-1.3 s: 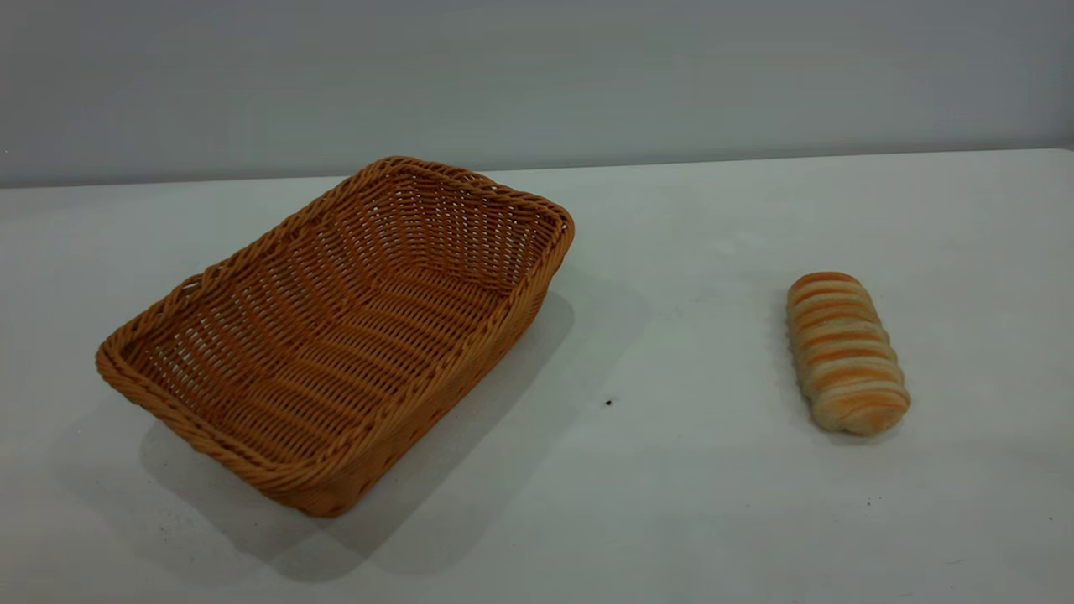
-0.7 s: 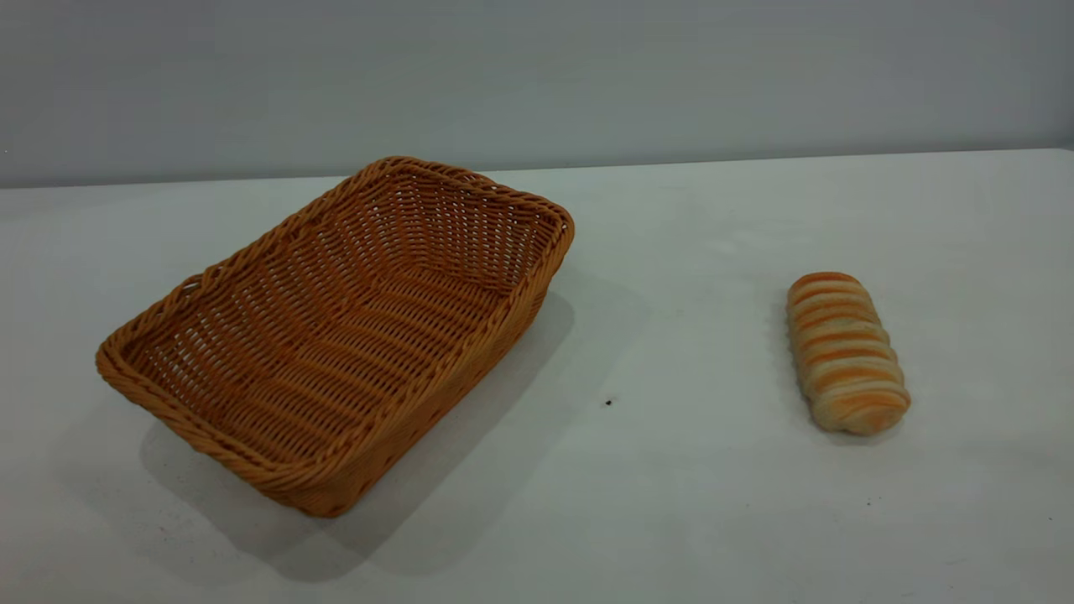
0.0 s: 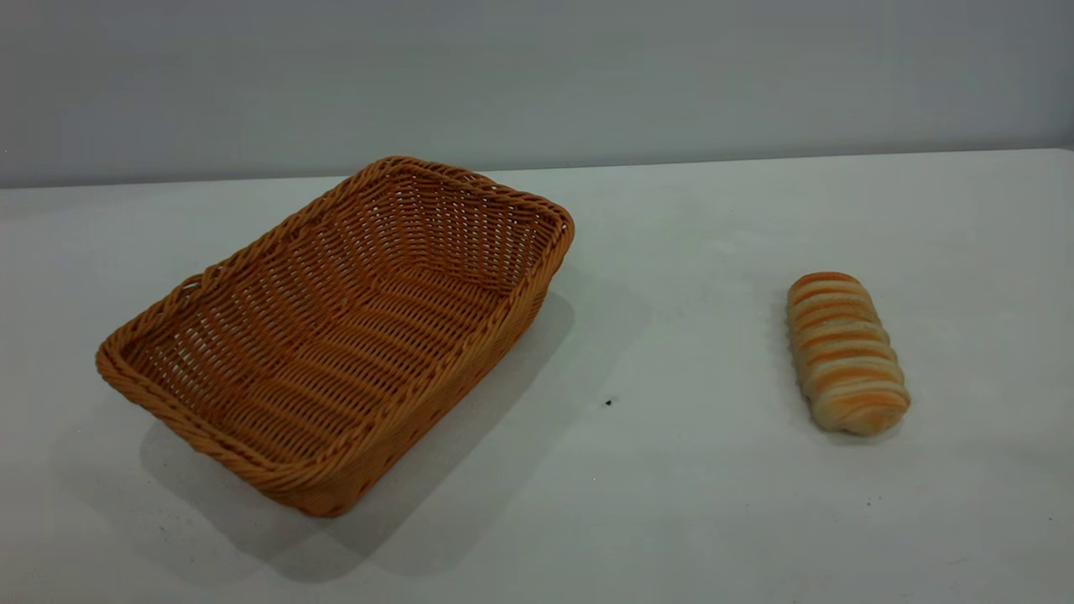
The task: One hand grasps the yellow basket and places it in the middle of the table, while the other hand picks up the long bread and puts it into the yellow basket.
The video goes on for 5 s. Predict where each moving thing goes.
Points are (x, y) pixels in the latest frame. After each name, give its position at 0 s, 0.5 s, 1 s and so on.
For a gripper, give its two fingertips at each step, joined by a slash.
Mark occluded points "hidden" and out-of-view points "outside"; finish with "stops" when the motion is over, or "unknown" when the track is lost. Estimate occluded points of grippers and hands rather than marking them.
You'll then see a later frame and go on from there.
yellow-brown wicker basket: (341, 332) (341, 332) (341, 332) (341, 332) (341, 332) (366, 330) (435, 326) (504, 325) (510, 337) stops
long striped bread: (847, 352) (847, 352) (847, 352) (847, 352) (847, 352) (847, 352) (847, 352) (847, 352) (853, 339) (877, 283) (736, 231)
left gripper: outside outside outside (171, 396)/(77, 448) (226, 416)/(140, 470) (263, 439)/(208, 469) (296, 404)/(256, 410) (337, 355)/(298, 351) (333, 343)/(288, 338) (275, 218)/(203, 218) outside
right gripper: outside outside outside (777, 143)/(844, 138) (777, 145)/(844, 139) (782, 141)/(849, 138) (808, 181)/(872, 184) (837, 254)/(896, 259) (847, 314)/(902, 313) (872, 268)/(917, 263) (733, 217)/(775, 209)

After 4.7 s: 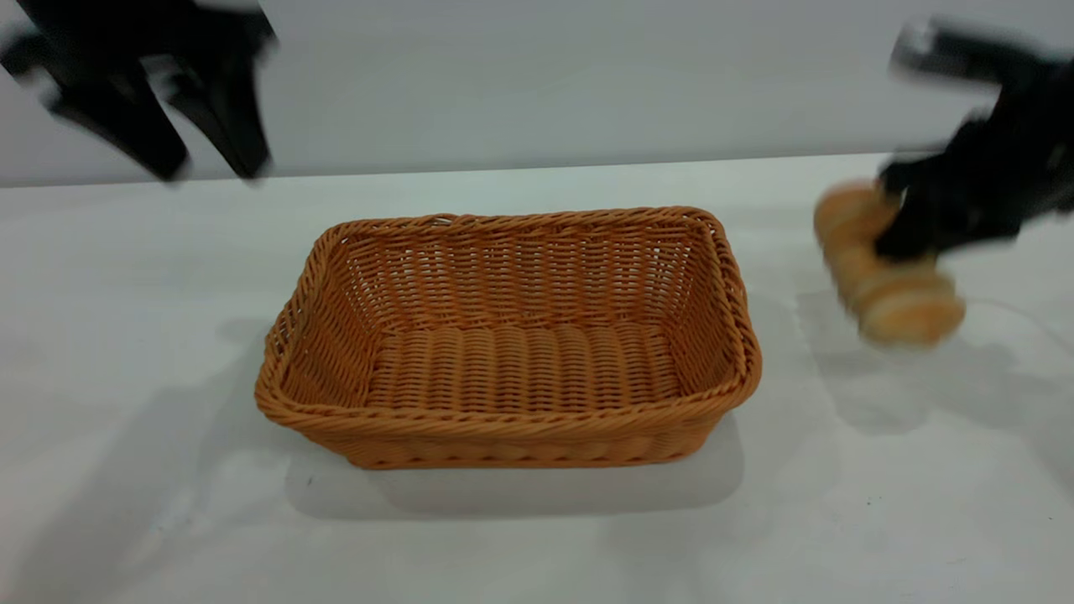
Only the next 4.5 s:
long striped bread: (886, 263) (659, 219) (592, 313) (566, 351) stops
right gripper: (881, 252)/(923, 245) (659, 200)/(701, 192) (633, 206)/(687, 199) outside outside outside outside outside outside outside

